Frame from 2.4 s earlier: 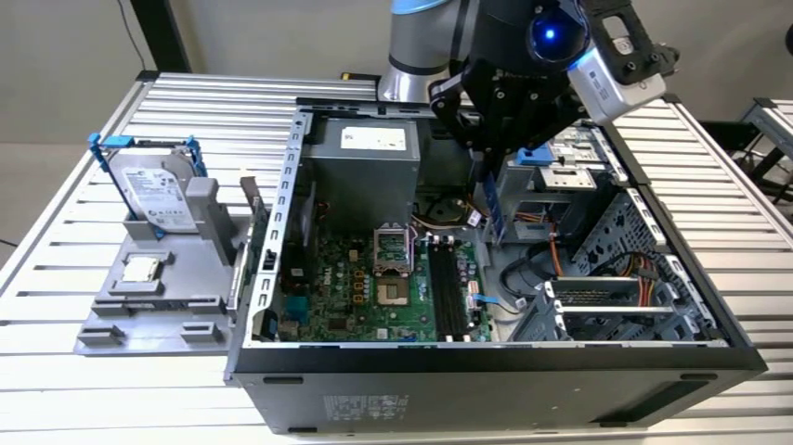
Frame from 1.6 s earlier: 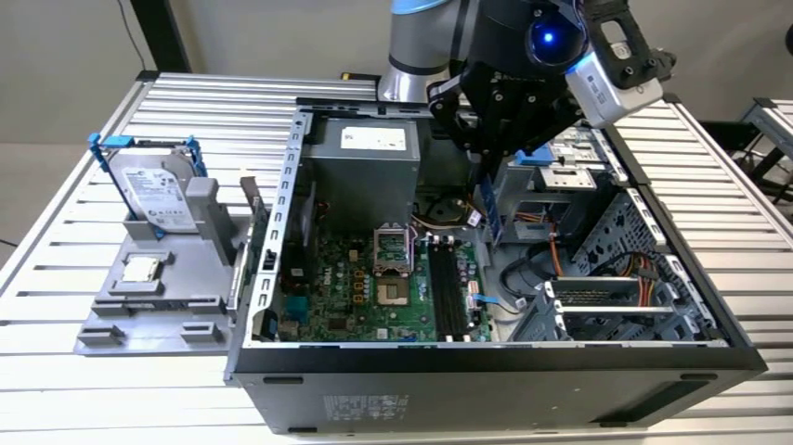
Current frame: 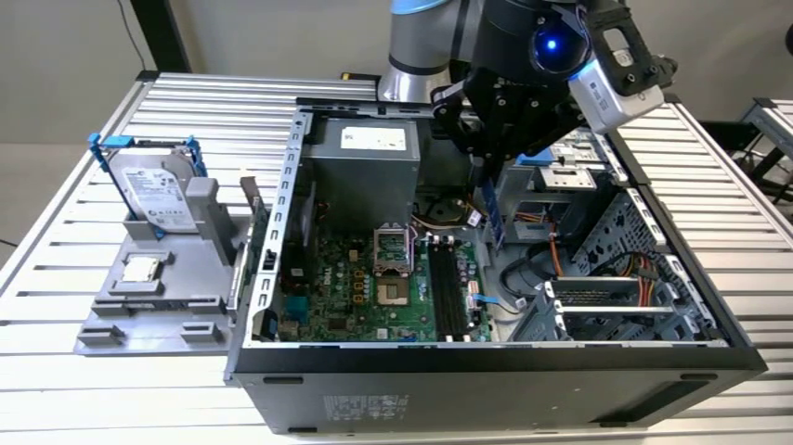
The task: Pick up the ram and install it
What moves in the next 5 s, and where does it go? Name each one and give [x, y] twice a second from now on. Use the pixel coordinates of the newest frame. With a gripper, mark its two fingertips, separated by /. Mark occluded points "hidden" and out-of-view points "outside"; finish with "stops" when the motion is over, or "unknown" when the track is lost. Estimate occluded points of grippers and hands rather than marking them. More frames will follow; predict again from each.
blue RAM stick: [488, 197] [488, 197] [488, 198] [487, 200] [487, 203] [487, 204] [487, 205] [486, 207] stops

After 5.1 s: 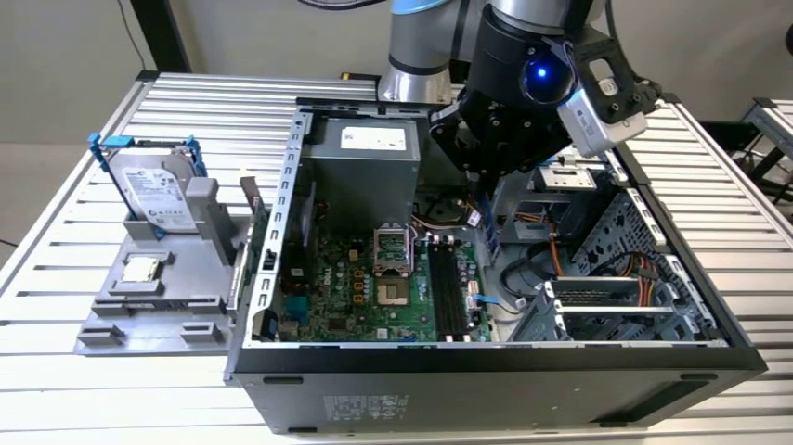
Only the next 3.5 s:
blue RAM stick: [484, 213] [484, 216] [483, 221] [482, 225] [481, 229] [480, 234] [479, 239] [478, 244]
gripper: [481, 190]/[481, 190] [480, 194]/[480, 194] [479, 198]/[479, 198] [478, 201]/[478, 201] [477, 205]/[477, 205] [476, 210]/[476, 210] [476, 217]/[476, 217] [476, 222]/[476, 222]

